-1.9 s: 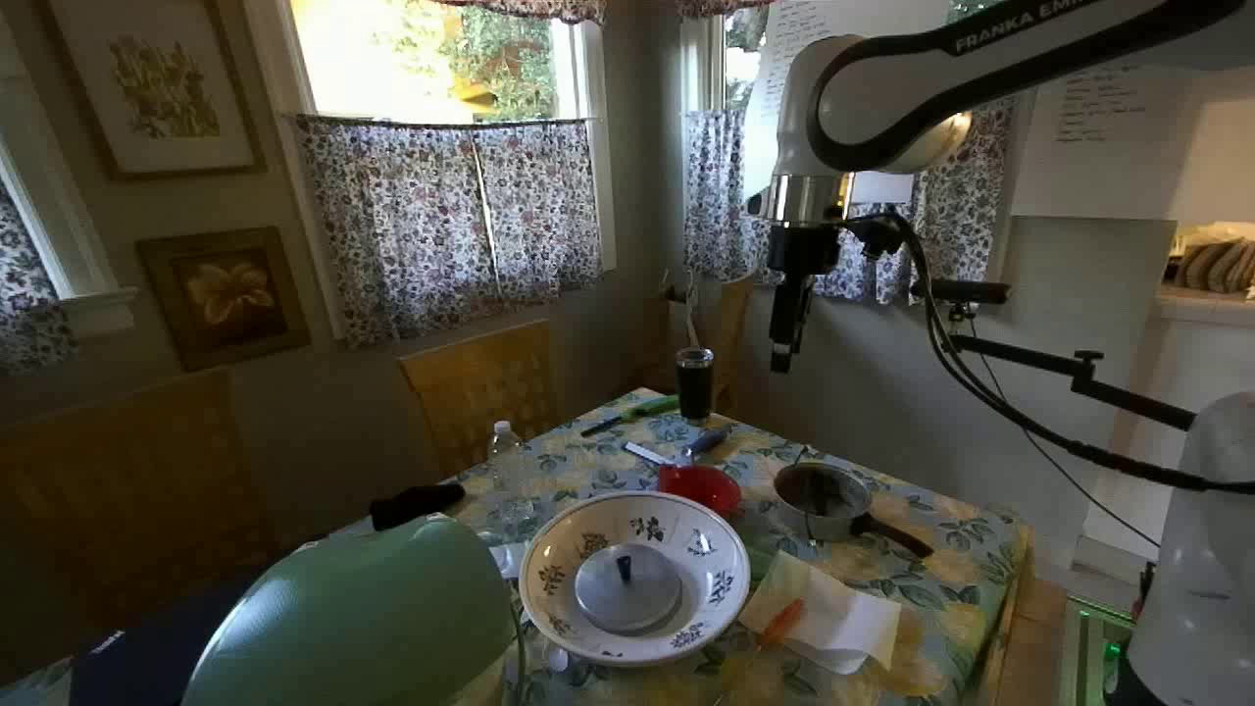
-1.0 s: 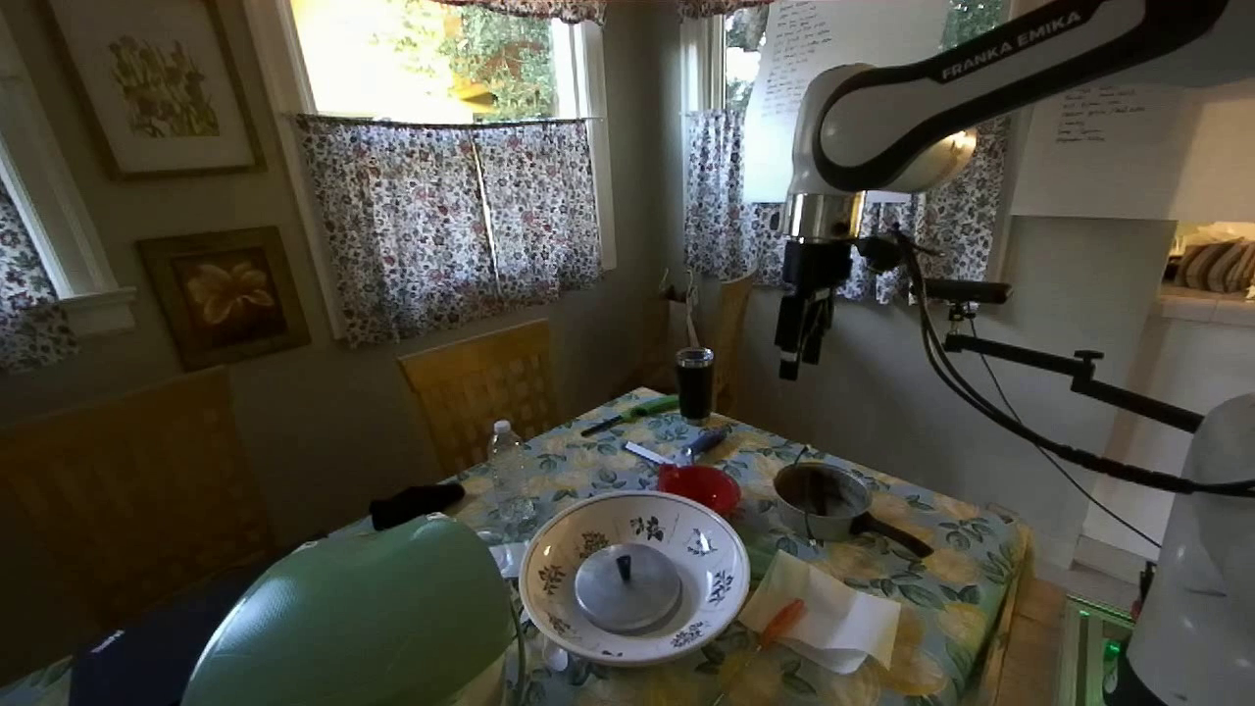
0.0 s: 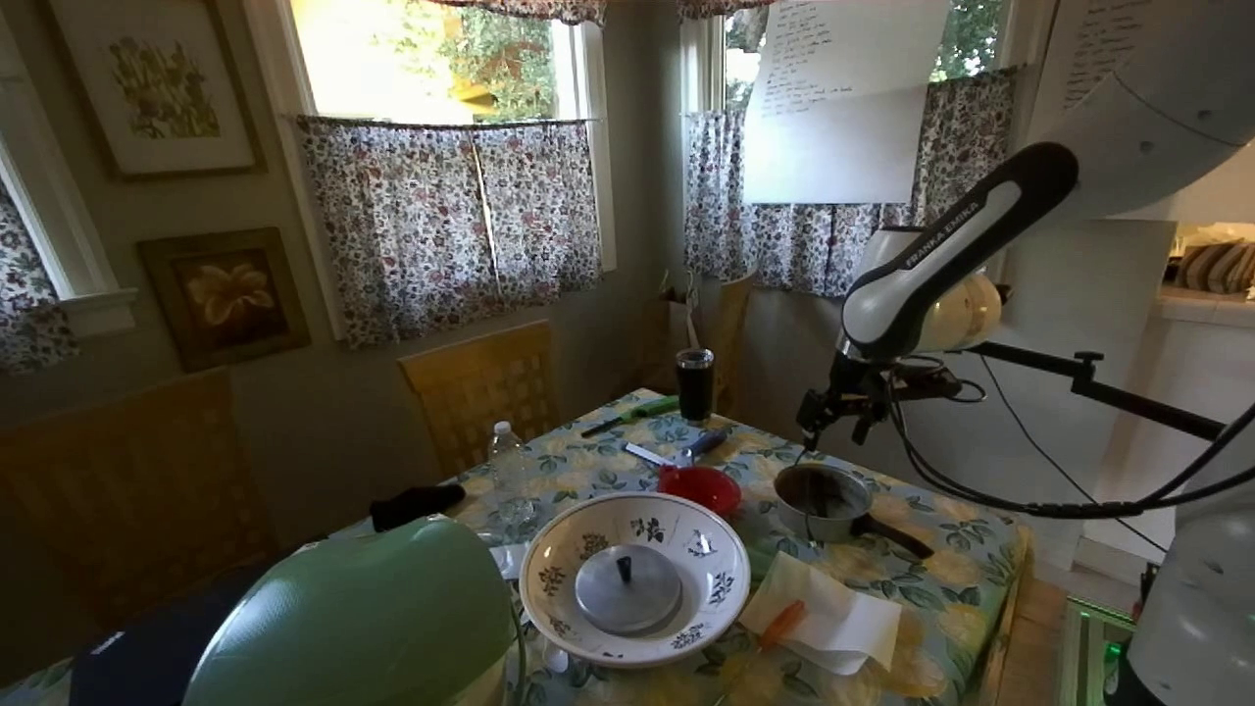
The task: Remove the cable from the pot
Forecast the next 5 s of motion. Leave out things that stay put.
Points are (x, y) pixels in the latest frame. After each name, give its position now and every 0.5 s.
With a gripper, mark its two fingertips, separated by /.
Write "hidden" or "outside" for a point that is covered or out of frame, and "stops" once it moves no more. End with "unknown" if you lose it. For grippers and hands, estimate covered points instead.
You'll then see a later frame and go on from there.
black coiled cable: (816, 492) (816, 492) (816, 492) (816, 492) (816, 492) (816, 492) (815, 492) (815, 493) (814, 492) (814, 471) (802, 432)
gripper: (856, 441)/(811, 447) (855, 440)/(809, 446) (850, 454)/(803, 454) (843, 471)/(798, 470) (838, 480)/(793, 478) (829, 495)/(789, 496) (820, 503)/(794, 504) (807, 497)/(800, 497) (800, 487)/(797, 488) (808, 468)/(806, 469) (792, 429)/(790, 430)

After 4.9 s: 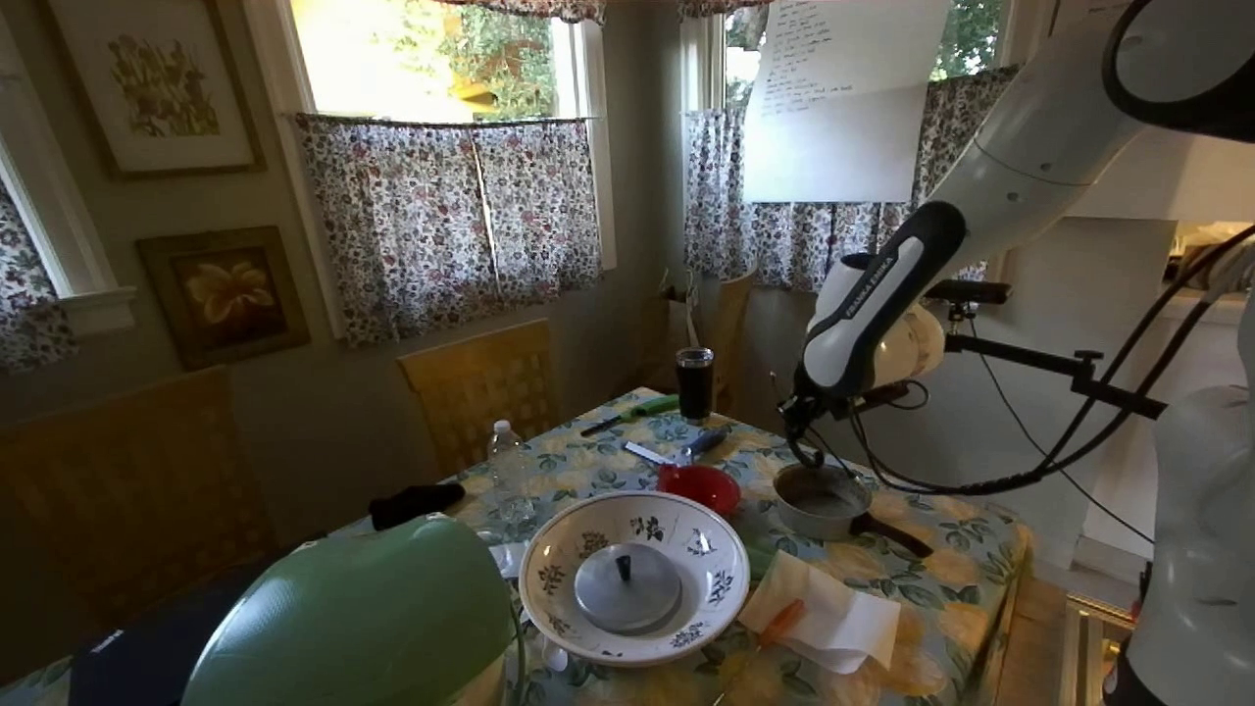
black coiled cable: (806, 439) (775, 390) (757, 380) (750, 373) (699, 367) (657, 379) (630, 409) (607, 442) stops
gripper: (796, 436)/(794, 436) (760, 386)/(758, 387) (742, 376)/(740, 377) (740, 372)/(739, 373) (691, 363)/(690, 365) (644, 371)/(643, 373) (615, 398)/(614, 400) (600, 413)/(597, 419) (599, 395)/(590, 418) (614, 366)/(599, 397) (631, 346)/(606, 364)

